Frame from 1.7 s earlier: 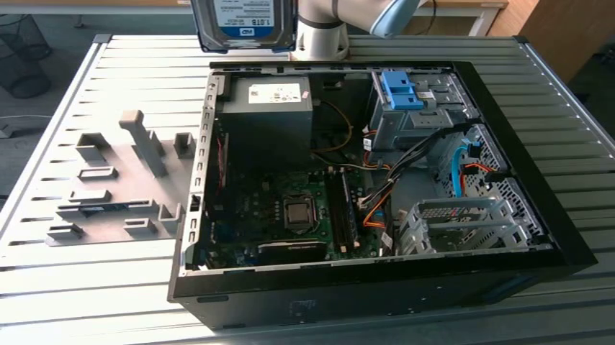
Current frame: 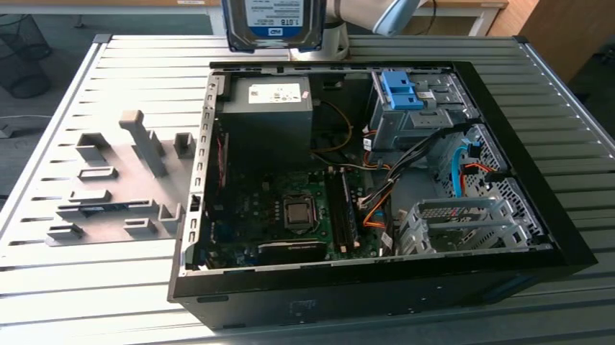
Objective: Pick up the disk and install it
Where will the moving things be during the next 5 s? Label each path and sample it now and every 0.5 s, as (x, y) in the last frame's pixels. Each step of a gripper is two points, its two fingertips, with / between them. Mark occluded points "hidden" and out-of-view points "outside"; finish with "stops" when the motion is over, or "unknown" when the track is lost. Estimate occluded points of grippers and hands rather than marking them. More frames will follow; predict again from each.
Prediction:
hard disk in blue caddy: (274, 13) (278, 13) (282, 13) (286, 13) (289, 14) (289, 14) (291, 15) (293, 16) stops

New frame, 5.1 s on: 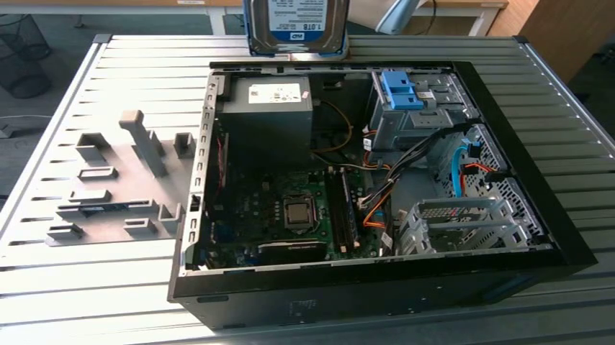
hard disk in blue caddy: (296, 16) (297, 20) (298, 24) (299, 27) (300, 31) (301, 34) (301, 37) (305, 39) (314, 42) (322, 44) (331, 47)
gripper: outside outside outside outside outside outside outside outside outside outside/(303, 7) outside/(303, 11)

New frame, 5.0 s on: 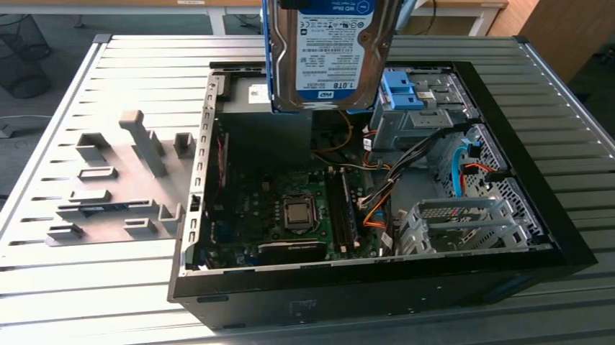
hard disk in blue caddy: (331, 47) (331, 48) (331, 49) (332, 49) (333, 50) (333, 51) (337, 52) (344, 52) (350, 52) (356, 52) (362, 52)
gripper: outside/(303, 11) outside/(304, 12) outside/(304, 13) outside/(304, 13) outside/(304, 14) outside/(304, 16) outside/(304, 16) outside/(306, 16) outside/(322, 16) outside/(336, 16) outside/(336, 16)

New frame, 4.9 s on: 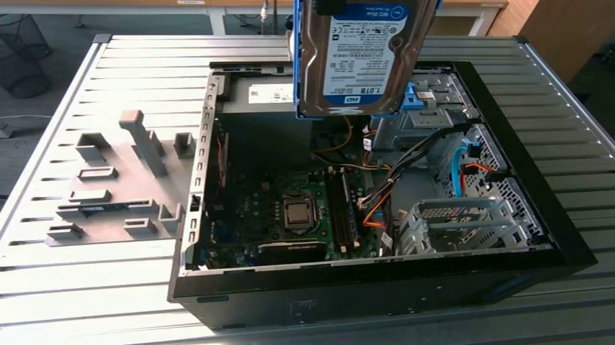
hard disk in blue caddy: (361, 52) (362, 53) (363, 54) (364, 55) (365, 57) (372, 65) (379, 68) (381, 69) (385, 69) (403, 71) (407, 78)
gripper: outside/(336, 16) outside/(337, 16) outside/(337, 16) outside/(337, 16) (334, 5)/(339, 23) (337, 18)/(342, 37) (343, 23)/(349, 43) (345, 25)/(351, 45) (348, 25)/(354, 45) (368, 27)/(376, 47) (371, 36)/(378, 57)

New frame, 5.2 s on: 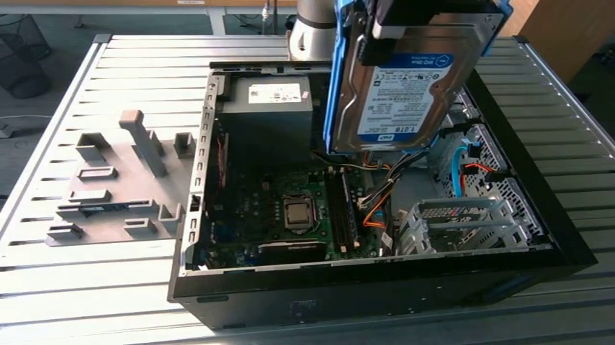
hard disk in blue caddy: (408, 81) (421, 85) (429, 87) (431, 87) (431, 87) (432, 89) (433, 91) (440, 94) (446, 97) (452, 100) (459, 103)
gripper: (372, 41)/(379, 62) (379, 47)/(387, 68) (394, 48)/(403, 70) (394, 48)/(403, 70) (394, 48)/(403, 70) (395, 50)/(404, 72) (396, 53)/(405, 75) (396, 53)/(405, 75) (396, 53)/(405, 75) (410, 55)/(420, 77) (425, 62)/(436, 84)

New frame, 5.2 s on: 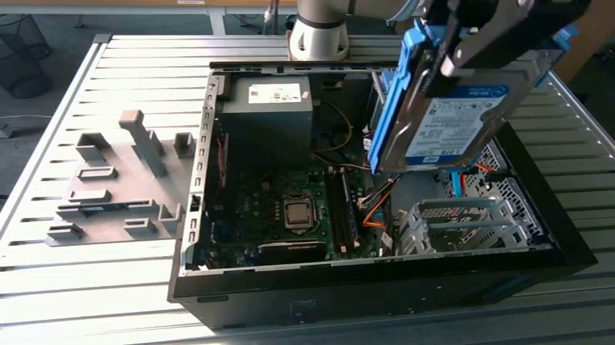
hard disk in blue caddy: (461, 104) (472, 116) (483, 127) (491, 139) (492, 142) (494, 147) (496, 152) (499, 159) (502, 165) (503, 169) (501, 171)
gripper: (427, 69)/(438, 91) (436, 85)/(447, 108) (453, 93)/(465, 116) (464, 105)/(476, 128) (464, 108)/(477, 132) (465, 109)/(477, 133) (470, 120)/(483, 144) (487, 127)/(501, 151) (489, 133)/(502, 156) (486, 138)/(498, 161) (486, 140)/(499, 163)

